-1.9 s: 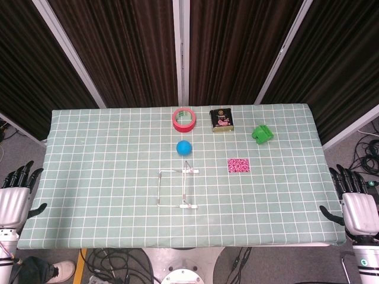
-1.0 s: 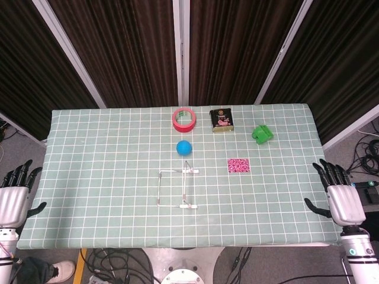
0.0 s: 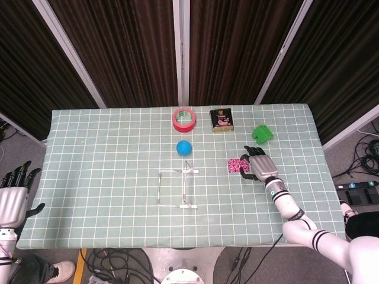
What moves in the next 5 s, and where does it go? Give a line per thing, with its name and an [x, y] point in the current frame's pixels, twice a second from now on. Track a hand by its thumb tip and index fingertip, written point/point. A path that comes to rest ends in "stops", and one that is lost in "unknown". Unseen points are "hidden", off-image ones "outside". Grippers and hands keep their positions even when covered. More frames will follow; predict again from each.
pink patterned playing card: [239, 166] [239, 166] [240, 178] [242, 183] [242, 185] [243, 191] stops
pink patterned playing card: hidden hidden [239, 172] [240, 173] [240, 174] [240, 175] [240, 175] [245, 175] [255, 177] [261, 178] [261, 178]
right robot hand: [241, 168]/[240, 159] [235, 170]/[234, 162] [238, 182]/[236, 173] [242, 184]/[240, 174] [237, 186]/[237, 176] [240, 192]/[238, 183] [234, 185]/[234, 175] [237, 184]/[236, 175] [243, 180]/[244, 166] [244, 175]/[242, 157] [241, 174]/[238, 159]

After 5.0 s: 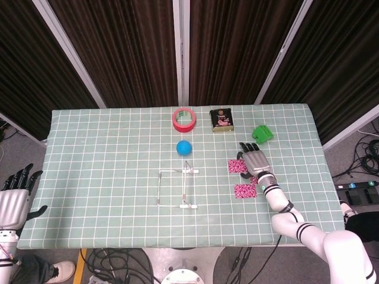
pink patterned playing card: [239, 166] [238, 166] [241, 171] [244, 184] [245, 190] stops
right robot hand: [241, 174]/[238, 159] [239, 173]/[236, 159] [242, 178]/[240, 163] [246, 191]/[244, 177] [246, 197]/[244, 184] [246, 198]/[244, 183] [248, 196]/[246, 179] [258, 189]/[257, 171] [263, 186]/[264, 171] stops

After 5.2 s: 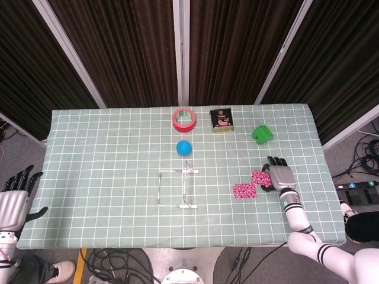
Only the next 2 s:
pink patterned playing card: [262, 179] [258, 176] [244, 189] stops
right robot hand: [262, 186]/[263, 172] [258, 184]/[258, 168] [246, 197]/[243, 182] stops

